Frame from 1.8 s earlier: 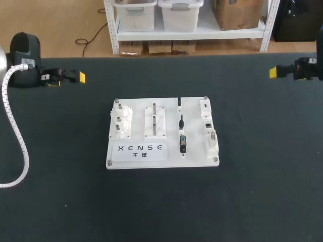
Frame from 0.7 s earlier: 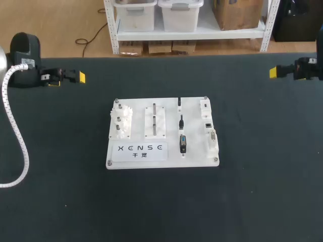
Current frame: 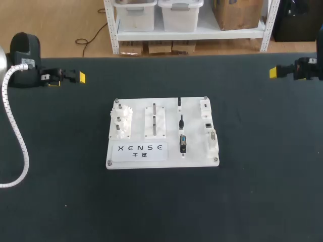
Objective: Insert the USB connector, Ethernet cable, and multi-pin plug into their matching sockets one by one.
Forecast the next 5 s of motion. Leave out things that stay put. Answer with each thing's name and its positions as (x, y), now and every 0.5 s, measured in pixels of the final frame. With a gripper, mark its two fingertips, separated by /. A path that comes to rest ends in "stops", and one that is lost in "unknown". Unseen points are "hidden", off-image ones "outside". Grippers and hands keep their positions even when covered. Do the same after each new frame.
robot's right gripper: (272, 75)/(294, 77) (272, 75)/(294, 77) (250, 72)/(273, 70) (201, 78)/(229, 75) (178, 90)/(208, 86) (176, 88)/(206, 85) (176, 93)/(206, 91) (170, 100)/(199, 97) (170, 103)/(196, 101) (177, 104)/(186, 104) (178, 105)/(184, 105)

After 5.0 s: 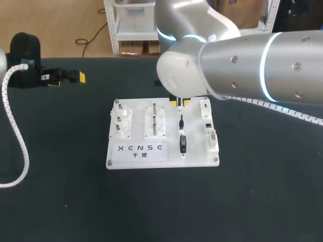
small black USB connector: (179, 102) (179, 102) (179, 102) (179, 102) (180, 102) hidden (188, 94) (195, 97) (203, 99) (206, 101) (207, 102)
robot's right gripper: (178, 105)/(184, 105) (180, 105)/(185, 104) (179, 104)/(185, 103) (178, 103)/(184, 103) (180, 103)/(182, 103) (180, 98)/(183, 98) (195, 93)/(197, 92) (207, 99)/(210, 98) (207, 101)/(210, 101) stops

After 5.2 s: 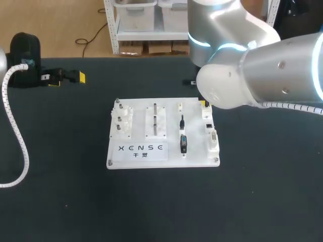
black Ethernet plug: (182, 123) (181, 123) (181, 123) (181, 123) (181, 123) (181, 123) (182, 117) (196, 112) (207, 115) (209, 117) (210, 118)
robot's right gripper: (207, 105)/(210, 105) (204, 99)/(212, 99) (179, 105)/(209, 103) (171, 122)/(202, 120) (172, 126)/(194, 126) (177, 127)/(185, 127) (180, 125)/(185, 125) (193, 114)/(198, 114) (206, 118)/(211, 118) (209, 120)/(214, 120) (208, 121)/(213, 121)

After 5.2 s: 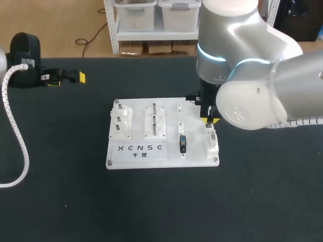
robot's right gripper: (209, 122)/(214, 122) (209, 123)/(214, 123) (209, 122)/(214, 123) (208, 121)/(213, 121) (209, 124)/(214, 124) (210, 126)/(214, 126) (208, 124)/(214, 124) (188, 112)/(216, 113) (177, 123)/(210, 123) (173, 124)/(205, 123) (172, 124)/(204, 123)

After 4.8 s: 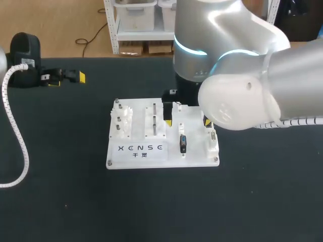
black multi-pin plug with blue insert: (183, 144) (183, 144) (183, 144) (183, 144) (183, 144) (183, 142) (197, 130) (205, 126) (209, 128) (213, 130) (215, 131)
robot's right gripper: (173, 124)/(205, 123) (170, 129)/(203, 128) (171, 143)/(201, 142) (178, 144)/(194, 144) (180, 144)/(191, 144) (182, 141)/(187, 141) (191, 128)/(197, 128) (210, 127)/(216, 127) (213, 129)/(219, 129) stops

